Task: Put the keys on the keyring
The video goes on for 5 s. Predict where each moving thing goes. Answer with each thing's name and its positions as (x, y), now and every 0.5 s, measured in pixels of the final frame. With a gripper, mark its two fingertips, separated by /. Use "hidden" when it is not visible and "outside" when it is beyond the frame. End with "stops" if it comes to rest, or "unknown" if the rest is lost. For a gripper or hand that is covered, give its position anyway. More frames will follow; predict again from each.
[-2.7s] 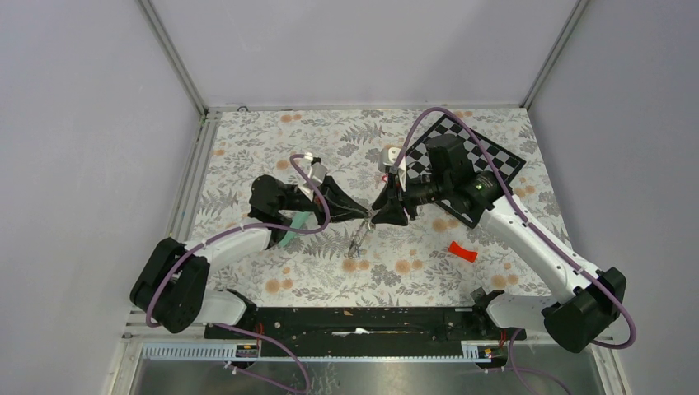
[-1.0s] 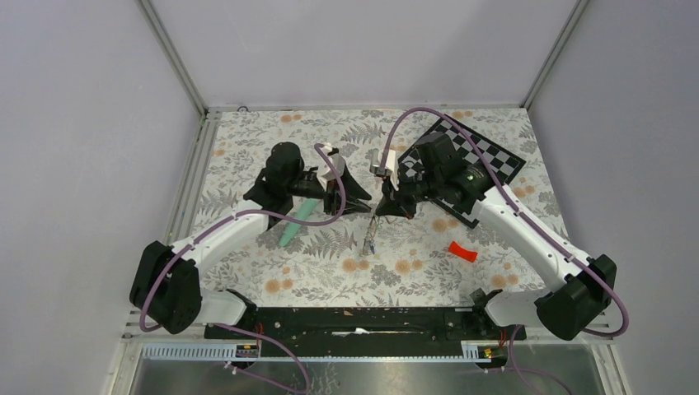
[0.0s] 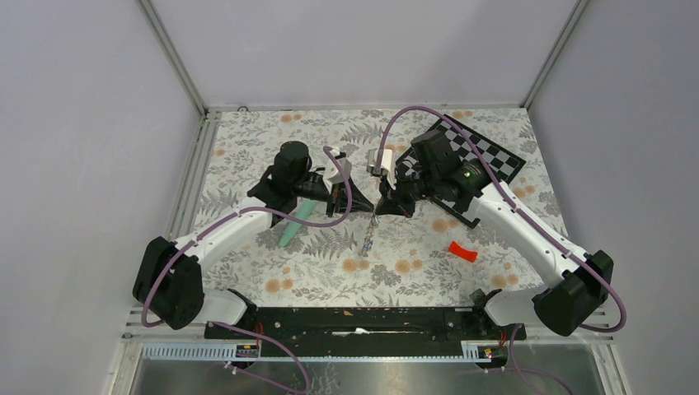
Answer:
robot's left gripper: (374, 209)/(374, 209) (374, 213)/(374, 213) (373, 211)/(373, 211) (372, 207)/(372, 207) (372, 208)/(372, 208) (372, 207)/(372, 207) (371, 205)/(371, 206) (375, 186)/(374, 203) (380, 197)/(379, 205) (381, 204)/(381, 206) (381, 207)/(381, 207)

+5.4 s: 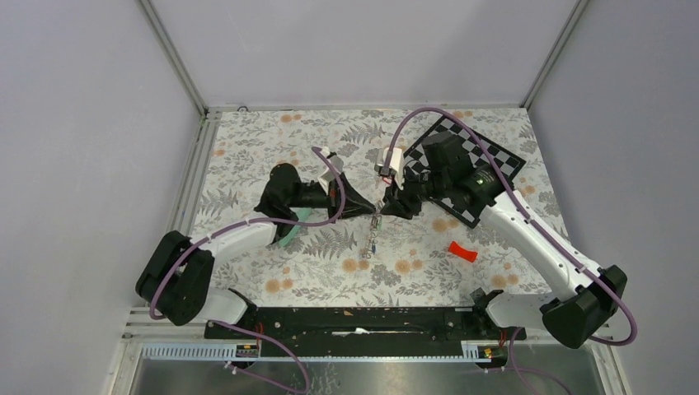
robot's left gripper: (376, 210)/(376, 210) (375, 207)/(375, 207) (373, 208)/(373, 208) (372, 208)/(372, 208) (372, 207)/(372, 207) (372, 207)/(372, 207) (373, 191)/(374, 204) (379, 197)/(378, 207) (382, 197)/(381, 203) (382, 200)/(382, 203) (382, 204)/(382, 204)
robot's right gripper: (381, 212)/(383, 202) (380, 213)/(380, 212) (376, 215)/(376, 215) (374, 220)/(375, 212) (376, 214)/(376, 206) (373, 211)/(373, 210) (379, 206)/(379, 206) stops

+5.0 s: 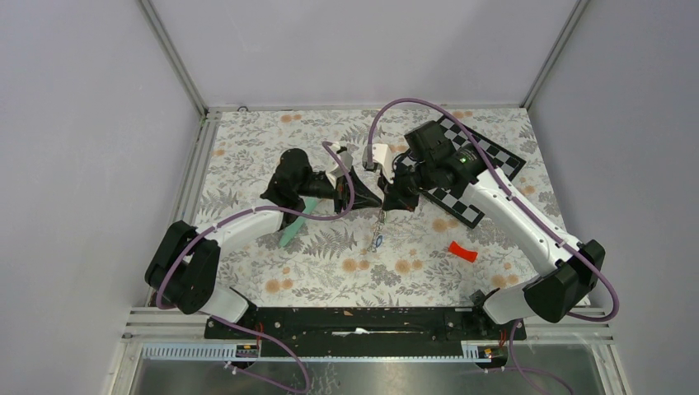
robot's left gripper: (382, 204)/(382, 204) (378, 205)/(378, 205) (375, 202)/(375, 202) (375, 203)/(375, 203) (374, 204)/(374, 204) (374, 209)/(374, 209) (374, 213)/(374, 213) (375, 210)/(375, 210) (375, 210)/(375, 210) (376, 191)/(374, 212) (379, 191)/(377, 206)
robot's right gripper: (384, 207)/(384, 207) (382, 209)/(384, 202) (381, 211)/(382, 205) (380, 213)/(380, 213) (377, 214)/(377, 214) (374, 219)/(374, 217) (377, 220)/(378, 211) (377, 219)/(377, 213) (375, 214)/(375, 214) (381, 207)/(381, 207) (385, 207)/(385, 207)

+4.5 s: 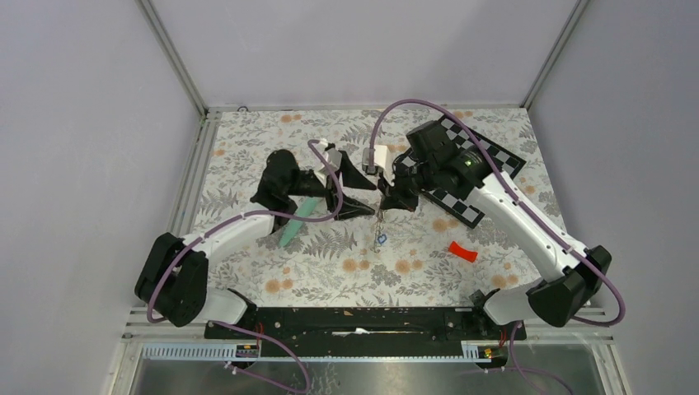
robot's left gripper: (377, 188)/(375, 210) (379, 191)/(377, 206) (382, 201)/(380, 211) (383, 203)/(383, 207) (383, 207)/(383, 207) (378, 208)/(378, 208) (376, 207)/(376, 207) stops

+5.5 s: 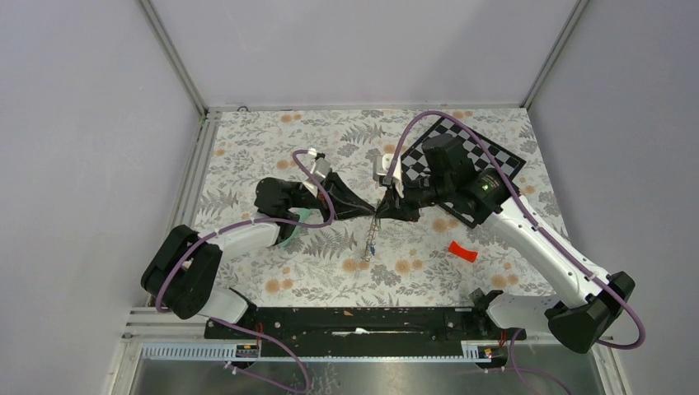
robot's left gripper: (375, 211)/(375, 211) (375, 206)/(374, 210) (379, 191)/(378, 208) (382, 197)/(381, 205) (383, 201)/(383, 203) (382, 206)/(382, 206) (377, 206)/(377, 206) stops
robot's right gripper: (376, 215)/(376, 214) (378, 210)/(378, 210) (384, 205)/(384, 205) (385, 205)/(385, 205) (385, 205)/(385, 205) (384, 209)/(384, 207) (386, 207)/(388, 198) (383, 210)/(384, 208) (388, 215)/(389, 204) (383, 213)/(383, 212) (380, 214)/(380, 214)

